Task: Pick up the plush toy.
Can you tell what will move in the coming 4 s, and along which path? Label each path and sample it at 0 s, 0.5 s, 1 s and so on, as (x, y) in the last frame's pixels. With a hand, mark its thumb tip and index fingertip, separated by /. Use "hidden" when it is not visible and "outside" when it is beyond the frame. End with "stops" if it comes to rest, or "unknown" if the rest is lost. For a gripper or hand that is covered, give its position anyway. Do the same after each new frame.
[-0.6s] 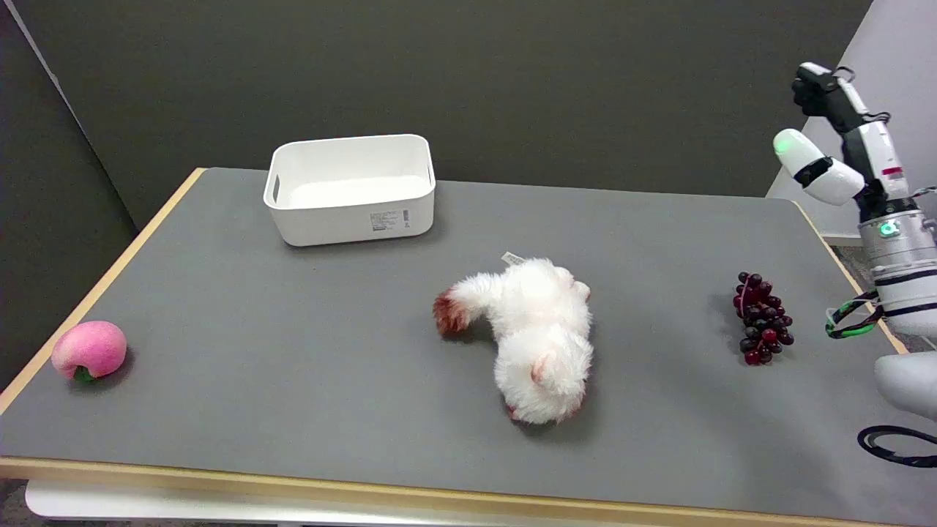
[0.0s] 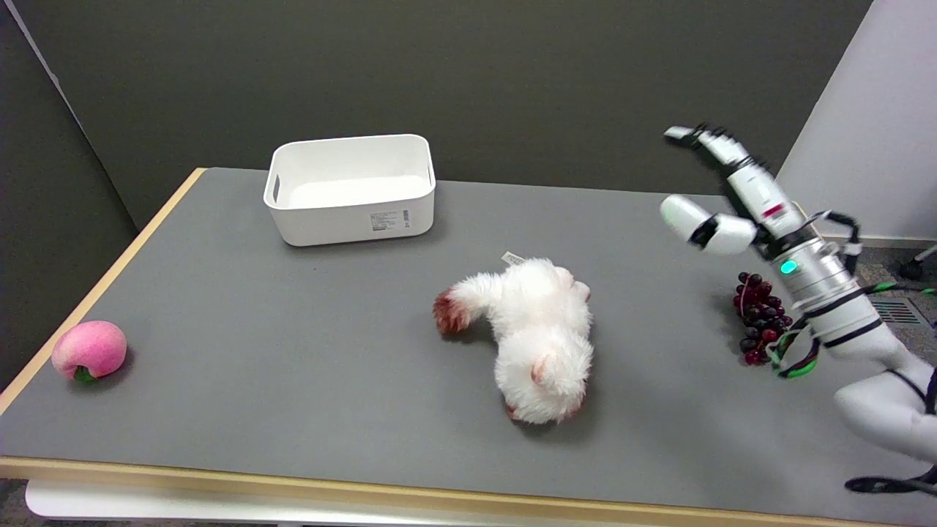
white plush cat: (531, 331) (531, 331) (531, 331) (531, 332) (527, 340) (526, 346) (533, 351) (539, 345) (515, 266)
robot hand: (666, 203)/(666, 135) (607, 251)/(608, 177) (547, 298)/(550, 218) (497, 335)/(500, 252) (487, 341)/(490, 261) (486, 347)/(490, 272) (496, 345)/(498, 281) (505, 329)/(505, 277) (487, 249)/(482, 189)

